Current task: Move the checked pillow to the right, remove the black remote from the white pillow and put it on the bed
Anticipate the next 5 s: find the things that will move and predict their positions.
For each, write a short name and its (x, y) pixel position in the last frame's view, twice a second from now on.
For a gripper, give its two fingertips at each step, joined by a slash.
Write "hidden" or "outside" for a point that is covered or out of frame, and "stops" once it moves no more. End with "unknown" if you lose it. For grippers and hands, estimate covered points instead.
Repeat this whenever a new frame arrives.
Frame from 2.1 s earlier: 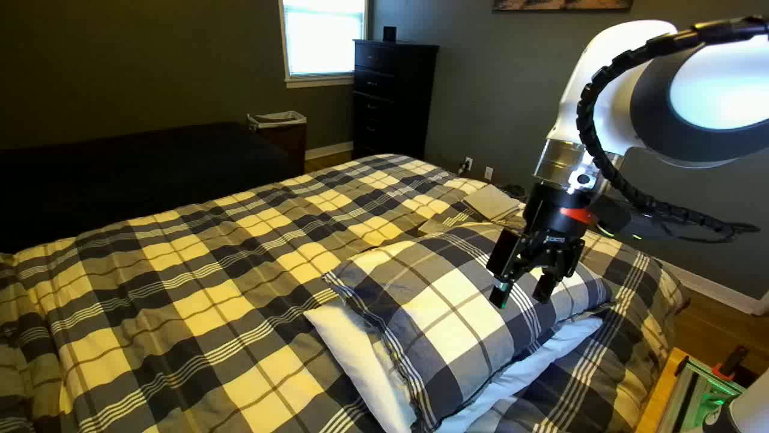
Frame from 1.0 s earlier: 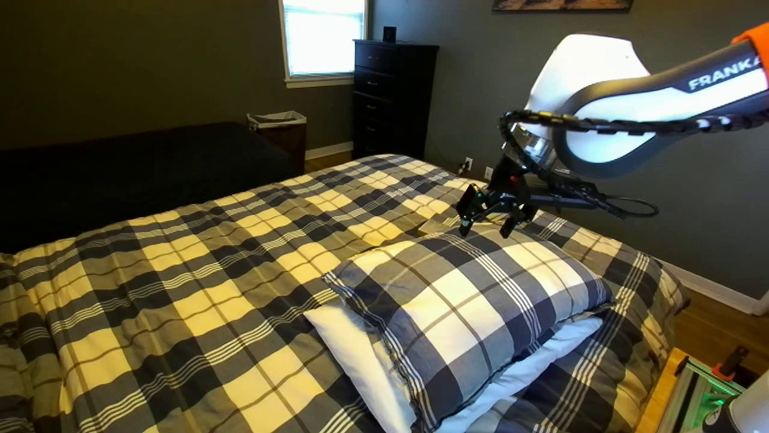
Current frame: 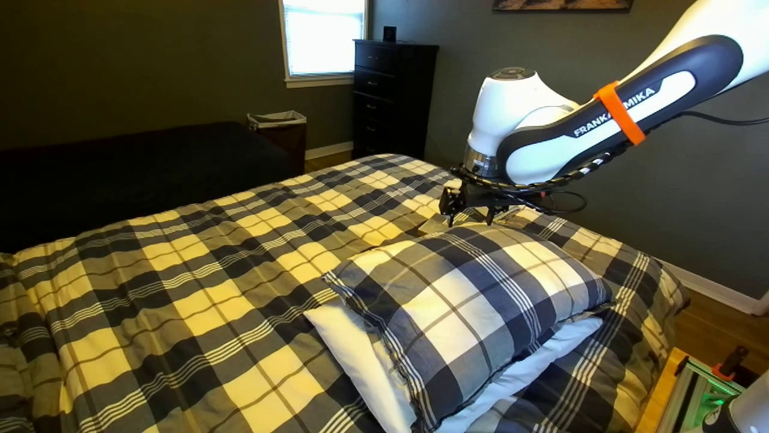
checked pillow: (463, 313) (463, 313) (463, 313) (463, 313) (463, 313) (463, 312) (464, 310) (465, 307) (468, 292) (474, 272) (476, 265)
gripper: (486, 222)/(451, 225) (487, 217)/(452, 217) (486, 221)/(453, 223) (476, 224)/(446, 227) (478, 242)/(449, 248) (472, 246)/(454, 251) (466, 244)/(464, 245) (474, 226)/(473, 226) (492, 200)/(490, 200) (506, 182)/(504, 182) (518, 172)/(516, 172)

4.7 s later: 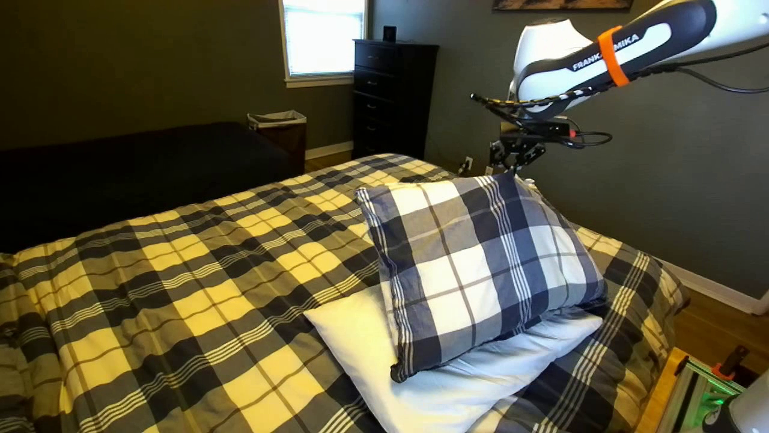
checked pillow: (476, 266) (475, 265) (475, 264) (481, 248) (497, 222) (516, 207) (534, 201) (553, 194) (567, 186) (566, 180) (562, 185)
gripper: (512, 176)/(511, 176) (517, 173)/(516, 172) (517, 173)/(516, 172) (527, 164)/(526, 164) (543, 131)/(542, 131) (565, 113)/(563, 112) (591, 106)/(590, 106) (609, 106)/(608, 105) (617, 105)/(616, 105) (607, 102)/(605, 102) (606, 104)/(604, 104)

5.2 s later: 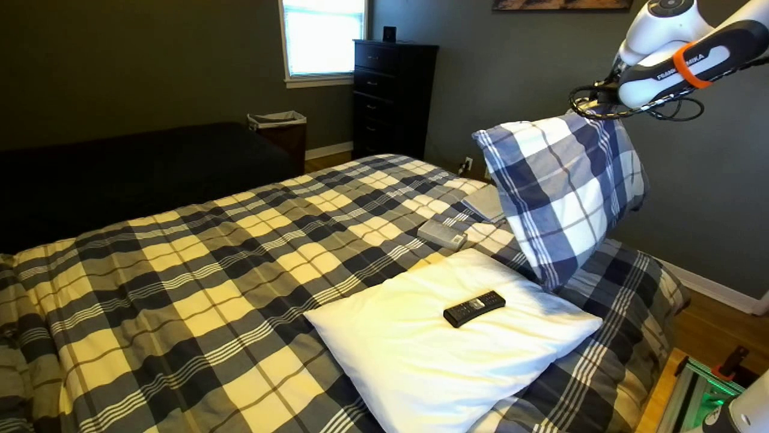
checked pillow: (564, 190) (596, 199) (603, 208) (579, 214) (551, 229) stops
gripper: (611, 104)/(609, 104) (624, 112)/(622, 112) (630, 122)/(628, 122) (626, 125)/(624, 125) (619, 122)/(602, 122) (618, 118)/(586, 118) (626, 129)/(590, 132) (607, 158)/(570, 162) (584, 183)/(546, 184) (581, 194)/(543, 196) (578, 247)/(538, 246)

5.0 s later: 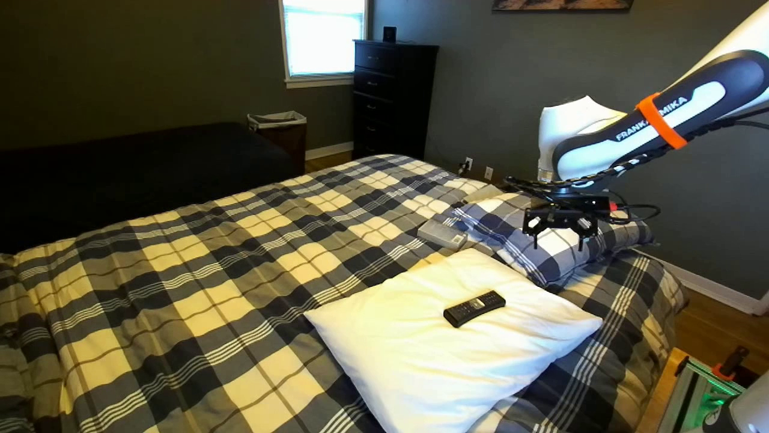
gripper: (578, 247)/(538, 246) (551, 282)/(513, 274) (524, 301)/(489, 290) (505, 304)/(472, 294) (495, 306)/(463, 295) (488, 309)/(461, 300) (488, 310)/(459, 300) (489, 312)/(457, 301) (482, 314)/(460, 306) (479, 312)/(461, 305) (484, 297)/(466, 290)

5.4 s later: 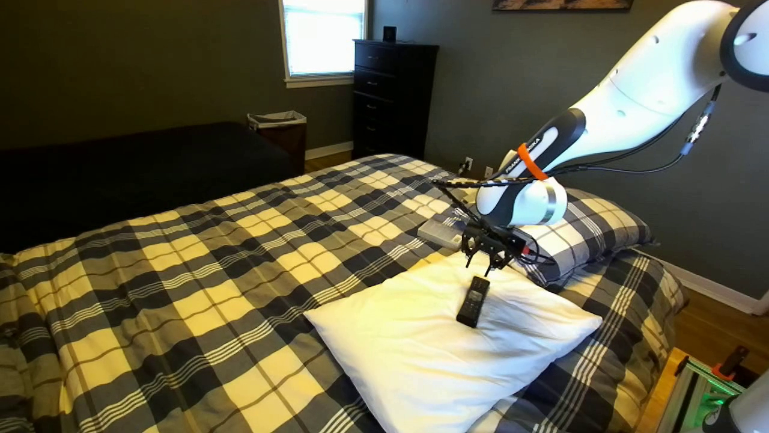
black remote: (473, 302) (473, 302) (473, 302) (473, 302) (474, 302) (475, 303) (472, 287) (462, 264) (441, 246) (422, 246) (412, 252)
gripper: (486, 275)/(468, 267) (492, 282)/(461, 274) (498, 293)/(465, 287) (494, 298)/(462, 292) (494, 303)/(463, 297) (485, 304)/(468, 300) (484, 298)/(466, 294) (472, 266)/(456, 261) (449, 247)/(434, 240) (431, 248)/(417, 240) (421, 257)/(409, 249)

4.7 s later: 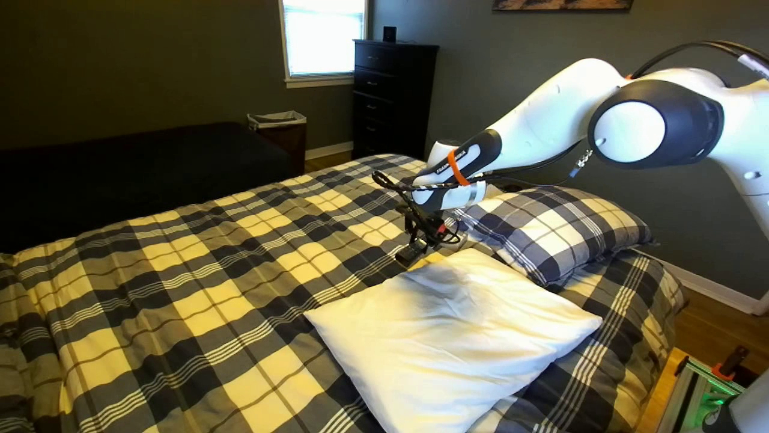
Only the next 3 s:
gripper: (426, 252)/(413, 244) (418, 258)/(407, 250) (419, 257)/(408, 248) (419, 244)/(401, 228) (444, 225)/(419, 215) (477, 216)/(446, 215) (512, 210)/(482, 220)

